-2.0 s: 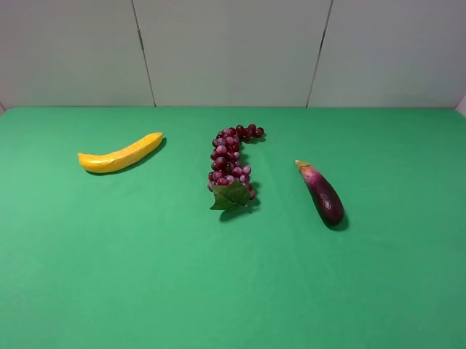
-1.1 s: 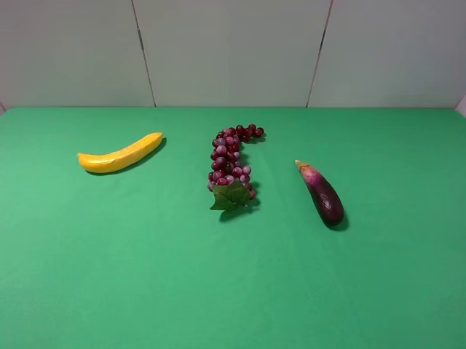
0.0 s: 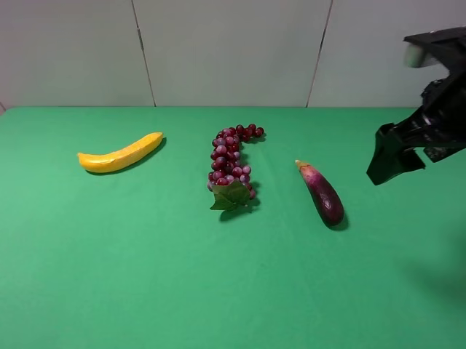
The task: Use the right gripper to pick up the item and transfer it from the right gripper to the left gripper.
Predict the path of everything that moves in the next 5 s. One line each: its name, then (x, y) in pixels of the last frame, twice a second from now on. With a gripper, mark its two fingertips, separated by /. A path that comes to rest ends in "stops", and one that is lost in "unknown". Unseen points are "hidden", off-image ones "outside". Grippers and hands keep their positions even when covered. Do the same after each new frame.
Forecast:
purple eggplant: (323, 194) (323, 194) (323, 194) (323, 194) (323, 194) (321, 193) (321, 180) (317, 137) (291, 96) (226, 112) (182, 141)
right gripper: (374, 183)/(421, 167) (338, 194)/(387, 176) (314, 212)/(361, 192) (309, 230)/(353, 210) (312, 230)/(348, 213) (315, 227)/(343, 213) (318, 212)/(342, 201) (316, 169)/(341, 159) (293, 131)/(317, 122) (250, 158)/(266, 145) (219, 188)/(232, 167)

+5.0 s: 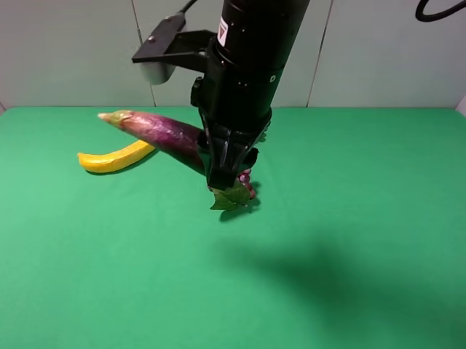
purple eggplant: (182, 141) (184, 140) (185, 148) (185, 151) (178, 154) (168, 158) (165, 161) (166, 161) (167, 161) (167, 161) (169, 151)
left gripper: outside outside outside (73, 204)/(57, 129) (90, 201)/(77, 129) (118, 197)/(108, 130) (131, 195)/(125, 130) (136, 190)/(132, 133) (138, 174)/(131, 140) (138, 174)/(131, 140) (150, 169)/(141, 135)
right gripper: (219, 188)/(232, 167) (235, 182)/(234, 163) (233, 189)/(231, 170) (235, 192)/(230, 172) (234, 194)/(226, 176) (231, 196)/(219, 181) (234, 198)/(217, 185) (236, 198)/(217, 186) (237, 197)/(218, 185) (237, 197)/(218, 185) (197, 214)/(224, 178)

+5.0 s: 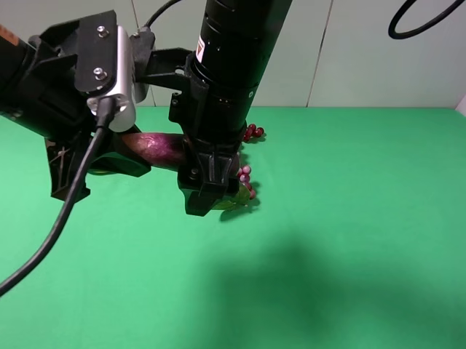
purple eggplant: (169, 151) (172, 142) (169, 152) (168, 152) (168, 152) (168, 152) (168, 152) (168, 152) (168, 152) (169, 149) (170, 131)
left gripper: (150, 169)/(141, 135) (156, 160)/(145, 126) (151, 169)/(142, 135) (150, 169)/(141, 134) (150, 169)/(141, 134) (150, 169)/(141, 134) (150, 169)/(141, 134) (150, 169)/(141, 134) (150, 168)/(142, 133) (151, 166)/(141, 132) (155, 152)/(136, 123)
right gripper: (197, 214)/(224, 178) (217, 197)/(250, 171) (229, 177)/(267, 156) (236, 173)/(273, 154) (286, 107)/(334, 85) (348, 139)/(410, 123) outside outside outside outside outside

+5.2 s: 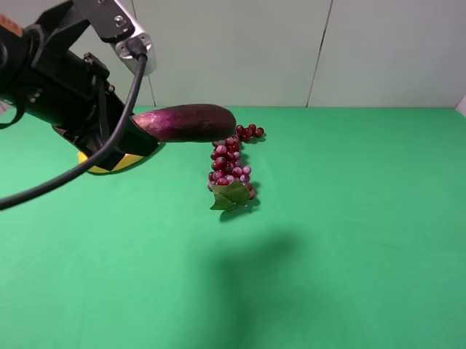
purple eggplant: (170, 125) (120, 136) (102, 154) (96, 148) (122, 162) (139, 183) (148, 183) (148, 185) stops
left gripper: (156, 148)/(135, 121) (113, 165)/(93, 132) (104, 186)/(79, 154) (96, 178)/(70, 150) (122, 188)/(99, 165) (140, 205)/(116, 182) (154, 196)/(114, 173) (154, 196)/(111, 172) outside outside outside

